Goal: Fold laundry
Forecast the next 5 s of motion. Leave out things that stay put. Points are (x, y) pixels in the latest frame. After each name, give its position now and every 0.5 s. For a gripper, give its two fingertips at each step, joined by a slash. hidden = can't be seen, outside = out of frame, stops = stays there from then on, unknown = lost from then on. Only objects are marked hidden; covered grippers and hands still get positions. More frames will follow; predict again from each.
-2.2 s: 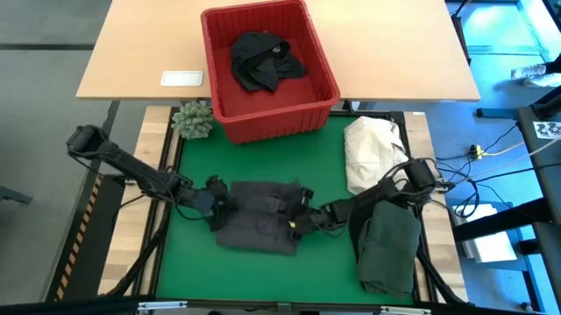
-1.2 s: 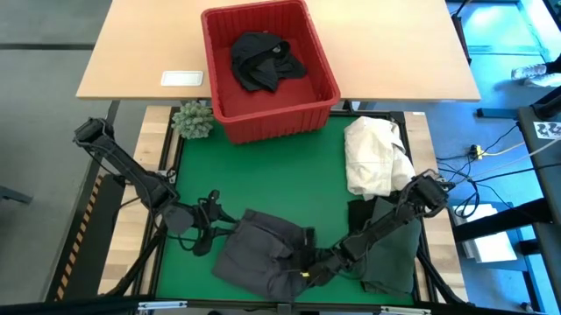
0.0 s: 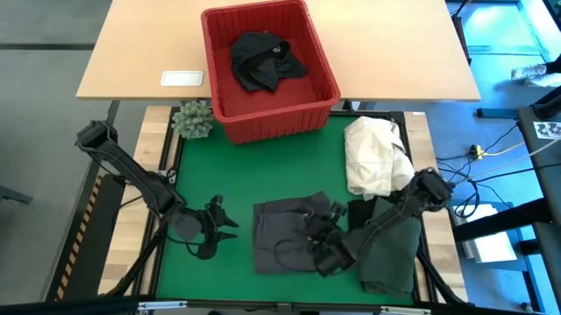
folded grey trousers: (292, 234) (294, 231) (293, 233) (287, 238) (280, 241) (276, 241) (276, 241) (277, 240) stops
left gripper: (239, 226)/(238, 236) (242, 230)/(240, 240) (245, 235)/(243, 245) (246, 239)/(243, 250) (244, 243)/(242, 254) (244, 244)/(241, 255) (244, 243)/(241, 254) (248, 241)/(246, 252) (249, 237)/(248, 247) stops
right gripper: (304, 219)/(302, 224) (307, 217)/(304, 222) (306, 217)/(303, 223) (299, 221)/(297, 226) (293, 222)/(291, 227) (288, 221)/(287, 226) (285, 220)/(285, 226) (283, 220)/(283, 225) (281, 218)/(280, 224) (276, 218)/(277, 226) (272, 219)/(274, 230)

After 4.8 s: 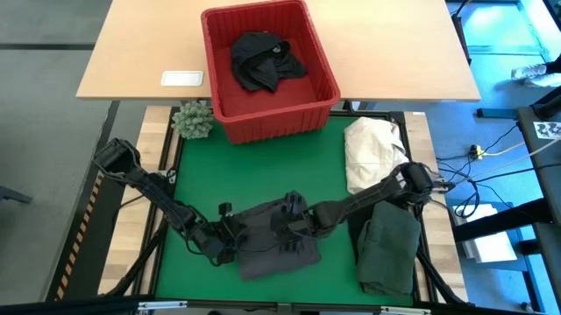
left gripper: (249, 231)/(248, 242) (252, 241)/(251, 252) (255, 251)/(253, 262) (257, 258)/(255, 269) (258, 259)/(256, 269) (258, 258)/(255, 268) (258, 257)/(255, 268) (257, 257)/(254, 268) (256, 257)/(253, 269) (254, 257)/(251, 269) (249, 262)/(245, 274)
right gripper: (272, 220)/(273, 230) (273, 218)/(275, 229) (274, 216)/(276, 227) (275, 217)/(278, 229) (279, 228)/(282, 241) (283, 243)/(284, 254) (282, 244)/(282, 255) (284, 245)/(284, 255) (288, 246)/(287, 257) (293, 248)/(291, 258) (296, 253)/(293, 263)

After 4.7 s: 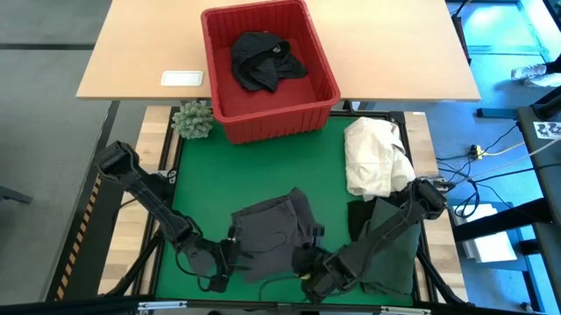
left gripper: (253, 257)/(251, 270) (246, 265)/(242, 277) (241, 268)/(237, 279) (241, 264)/(238, 274) (240, 265)/(235, 275) (242, 268)/(237, 278) (245, 268)/(240, 279) (251, 263)/(245, 276) (256, 259)/(248, 273) (256, 257)/(248, 270) (257, 256)/(248, 268)
right gripper: (295, 249)/(292, 259) (297, 256)/(293, 266) (299, 261)/(293, 271) (300, 260)/(294, 269) (310, 251)/(302, 262) (317, 248)/(311, 260) (319, 246)/(316, 258) (316, 246)/(315, 258) (313, 245)/(314, 257) (312, 245)/(313, 255) (311, 244)/(312, 253)

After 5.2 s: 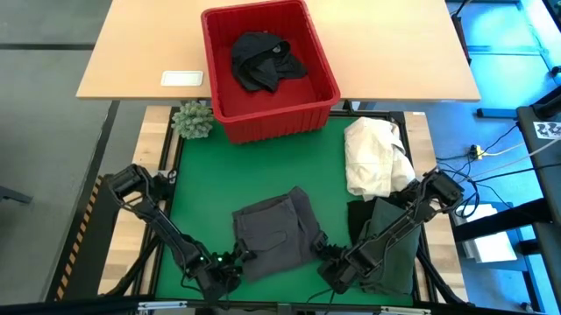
folded grey trousers: (276, 234) (277, 234) (277, 237) (279, 244) (279, 251) (279, 255) (280, 255) (283, 248) (281, 243) (279, 238) (277, 234)
left gripper: (257, 255)/(248, 267) (257, 257)/(251, 265) (259, 260)/(254, 266) (262, 266)/(257, 271) (262, 271)/(259, 275) (252, 272)/(250, 277) (260, 242)/(255, 256) (263, 227)/(260, 235) (257, 223)/(255, 230) (249, 222)/(248, 229) (242, 220)/(241, 228)
right gripper: (310, 244)/(311, 252) (307, 247)/(308, 254) (305, 250)/(307, 256) (307, 254)/(308, 260) (307, 257)/(308, 263) (306, 257)/(307, 263) (301, 262)/(302, 268) (306, 257)/(307, 263) (310, 245)/(311, 253) (315, 232)/(315, 243) (319, 219)/(319, 232)

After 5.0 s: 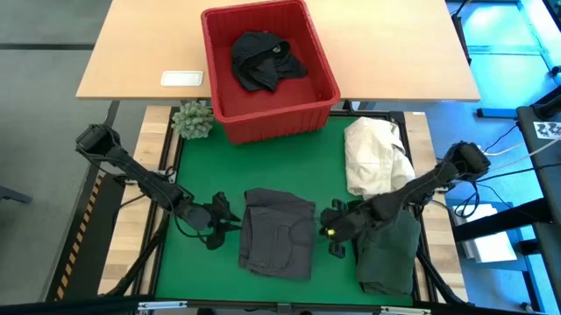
folded grey trousers: (277, 234) (277, 234) (277, 234) (277, 234) (277, 233) (277, 233) (299, 233) (318, 229) (334, 237) (343, 239) (349, 238)
left gripper: (242, 220)/(241, 228) (241, 216)/(242, 225) (241, 212)/(243, 222) (247, 209)/(247, 218) (251, 208)/(250, 216) (252, 209)/(251, 216) (269, 212)/(267, 219) (285, 209)/(283, 216) (304, 215)/(301, 222) (303, 219)/(300, 227) (298, 217)/(295, 227)
right gripper: (319, 219)/(319, 232) (317, 219)/(315, 231) (315, 219)/(312, 230) (312, 223)/(307, 234) (308, 225)/(302, 235) (303, 222)/(297, 229) (322, 223)/(317, 229) (344, 225)/(339, 231) (358, 230)/(353, 237) (371, 227)/(365, 233) (377, 225)/(371, 231)

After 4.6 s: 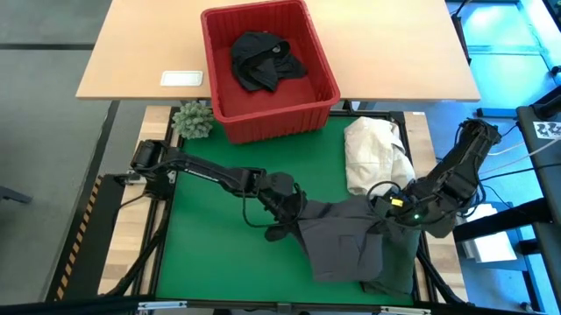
folded grey trousers: (344, 239) (350, 238) (357, 237) (364, 236) (380, 237) (395, 237) (399, 234) (399, 234) (397, 235) (391, 238) (388, 243)
left gripper: (301, 220)/(298, 227) (298, 216)/(295, 227) (295, 213)/(292, 226) stops
right gripper: (373, 226)/(367, 232) (378, 225)/(372, 231) (382, 224)/(377, 230) (387, 223)/(382, 229) (401, 226)/(396, 232) (415, 228)/(409, 234) (418, 229)/(414, 235) (418, 215)/(415, 223) (409, 215)/(415, 224) (396, 231)/(405, 240) (395, 232)/(402, 240)

